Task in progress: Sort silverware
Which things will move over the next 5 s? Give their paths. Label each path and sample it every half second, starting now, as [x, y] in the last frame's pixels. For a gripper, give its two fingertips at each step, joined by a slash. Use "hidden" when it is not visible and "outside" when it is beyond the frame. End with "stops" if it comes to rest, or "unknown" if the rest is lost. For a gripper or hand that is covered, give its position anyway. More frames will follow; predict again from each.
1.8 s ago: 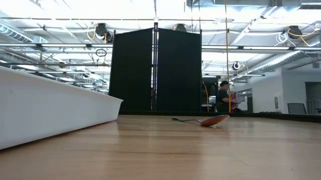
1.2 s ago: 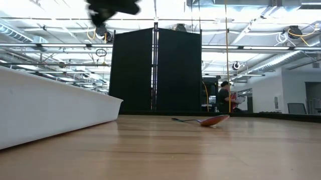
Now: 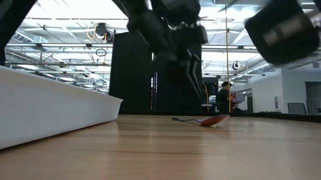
iridescent metal spoon: [203, 120] [203, 120] [203, 120] [206, 120] [182, 105] [141, 79] [100, 52] [64, 52] [32, 68] [18, 72] [5, 74]
robot's left gripper: [201, 92]/[199, 94] [195, 112]/[193, 114] [196, 117]/[193, 119] [192, 122]/[191, 122] [196, 107]/[196, 108] [171, 67]/[172, 67] [118, 55]/[118, 55] [81, 24]/[81, 24] [7, 47]/[8, 47] outside outside

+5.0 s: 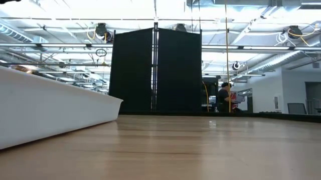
robot's left gripper: outside outside outside outside [137, 31]/[143, 22] outside outside outside [99, 12]/[98, 9] [96, 27]/[95, 24] [87, 32]/[86, 29]
robot's right gripper: outside outside outside outside outside outside outside outside [238, 24]/[238, 24] [237, 44]/[237, 44] [239, 61]/[239, 61]

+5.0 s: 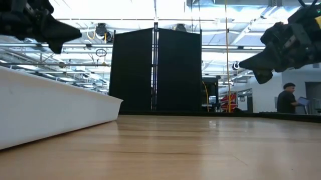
robot's left gripper: [87, 32]/[86, 29] [88, 41]/[86, 38] [89, 44]/[88, 41] stops
robot's right gripper: [239, 61]/[239, 61] [239, 63]/[239, 63] [239, 67]/[239, 67] [239, 67]/[239, 67] [246, 53]/[246, 53] [255, 53]/[255, 53] [256, 49]/[256, 49] stops

